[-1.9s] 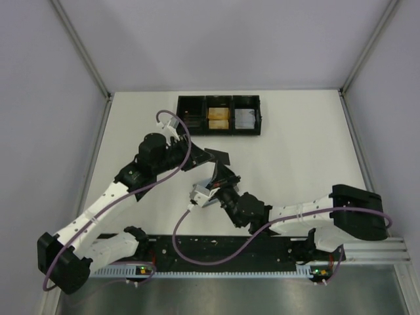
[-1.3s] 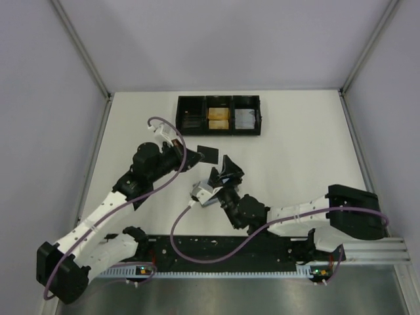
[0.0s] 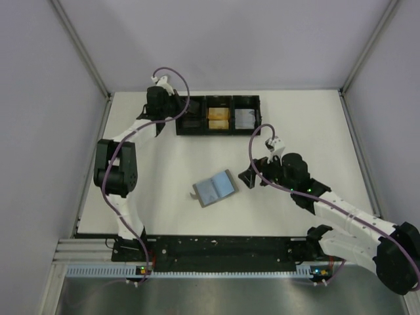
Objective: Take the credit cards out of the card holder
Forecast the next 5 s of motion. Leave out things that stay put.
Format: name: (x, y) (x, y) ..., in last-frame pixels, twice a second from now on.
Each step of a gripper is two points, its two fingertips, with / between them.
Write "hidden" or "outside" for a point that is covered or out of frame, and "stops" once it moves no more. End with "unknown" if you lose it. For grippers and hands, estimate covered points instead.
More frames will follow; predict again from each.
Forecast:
black credit card: (192, 107) (190, 114) (190, 118) stops
robot's left gripper: (190, 105)/(190, 105) (191, 110)/(191, 110) (182, 116)/(194, 112) (171, 107)/(185, 102) (182, 173)/(196, 171) (187, 196)/(196, 194) (191, 202)/(191, 202) stops
robot's right gripper: (240, 174)/(256, 167) (239, 175)/(255, 168) (240, 176)/(256, 169) (241, 179)/(257, 172) (219, 183)/(233, 173) (206, 189)/(215, 181) (205, 200)/(216, 188) (210, 194)/(218, 185) (231, 174)/(241, 167) (208, 178)/(216, 172) (203, 196)/(214, 184)

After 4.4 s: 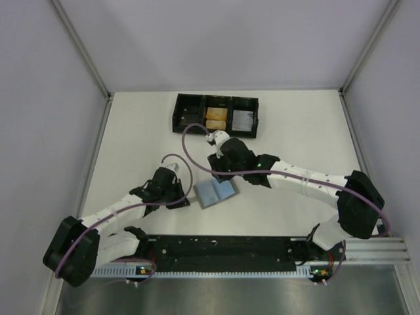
robot's left gripper: (189, 204)/(189, 204) (189, 204)/(189, 204) (189, 204)/(189, 204) (188, 204)/(188, 204) (188, 204)/(188, 204) (188, 203)/(188, 203) (188, 203)/(188, 203) (187, 204)/(187, 204) (187, 204)/(187, 204) (187, 204)/(187, 204) (186, 193)/(191, 192)
robot's right gripper: (212, 174)/(219, 169) (202, 196)/(214, 185) (203, 198)/(214, 186) (206, 194)/(216, 184) (204, 196)/(216, 184) (201, 197)/(213, 185) (201, 198)/(213, 187) (205, 194)/(216, 184) (213, 190)/(223, 180) (223, 185)/(233, 177) (226, 184)/(235, 178)

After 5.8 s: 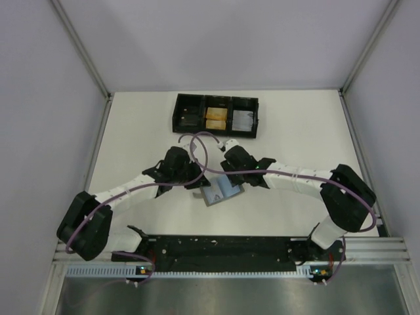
robot's left gripper: (210, 184)/(210, 184) (208, 188)/(208, 188) (207, 190)/(207, 190) (207, 189)/(207, 189) (207, 189)/(207, 189) (207, 189)/(207, 189) (207, 190)/(207, 190) (207, 190)/(207, 190) (206, 191)/(206, 191) (202, 195)/(202, 195) (202, 195)/(202, 195)
robot's right gripper: (231, 178)/(239, 173) (218, 174)/(221, 173) (221, 185)/(222, 185) (218, 186)/(219, 186) (219, 185)/(219, 185) (221, 186)/(222, 186) (218, 187)/(219, 187) (218, 187)/(218, 187) (219, 185)/(219, 185) (218, 186)/(219, 187) (215, 189)/(216, 189)

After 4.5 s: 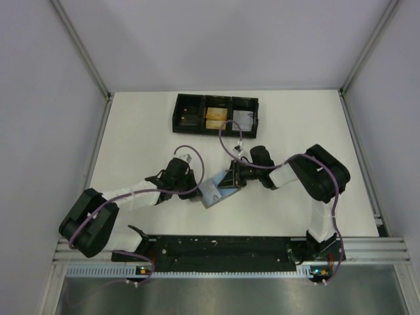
silver credit card: (211, 192) (211, 192) (211, 192) (212, 192) (214, 191) (215, 190) (216, 189) (217, 188) (219, 187) (220, 187) (229, 177)
robot's right gripper: (218, 187)/(219, 187) (214, 189)/(215, 189) (213, 189)/(213, 189) (218, 186)/(218, 186) (217, 186)/(217, 186) (217, 187)/(217, 187) (219, 186)/(219, 186) (221, 185)/(221, 185) (221, 184)/(222, 184) (220, 185)/(220, 185) (234, 173)/(234, 173)

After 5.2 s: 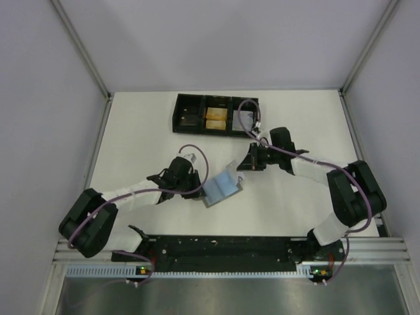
silver credit card: (236, 171) (232, 176) (230, 181) (224, 178) (217, 165) (216, 157) (224, 144) (239, 121) (246, 111) (245, 114) (244, 118)
robot's left gripper: (204, 194)/(206, 194) (203, 165)/(215, 172) (217, 170)/(222, 180) (222, 176)/(222, 176) (209, 159)/(209, 159) (208, 152)/(208, 152) (203, 148)/(205, 149) (157, 129)/(177, 127) (148, 141)/(168, 139) (148, 142)/(168, 140) (156, 145)/(176, 144)
robot's right gripper: (237, 169)/(237, 169) (233, 170)/(233, 170) (228, 180)/(228, 180) (227, 181)/(228, 176) (226, 170)/(230, 162) (225, 159)/(226, 155) (224, 155)/(224, 155) (247, 118)/(247, 118) (246, 111)/(246, 111) (239, 117)/(241, 119) (242, 104)/(258, 106)

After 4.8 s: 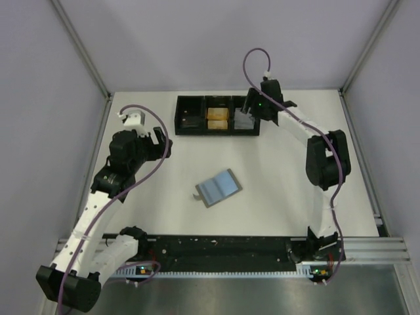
robot's left gripper: (150, 143)/(171, 142) (176, 176)/(191, 175) (189, 202)/(200, 200) (195, 200)/(196, 200) (196, 200)/(196, 200) (194, 201)/(194, 201) (194, 203)/(194, 203) (193, 204)/(193, 204) (193, 205)/(193, 205) (189, 207)/(189, 207) (186, 199)/(190, 198)
robot's right gripper: (241, 110)/(254, 114) (226, 140)/(244, 134) (210, 196)/(224, 184) (208, 198)/(222, 187) (207, 198)/(220, 186) (212, 193)/(220, 187) (213, 186)/(227, 176) (216, 185)/(229, 176) (225, 177)/(240, 168) (219, 178)/(225, 174) (222, 183)/(224, 182)

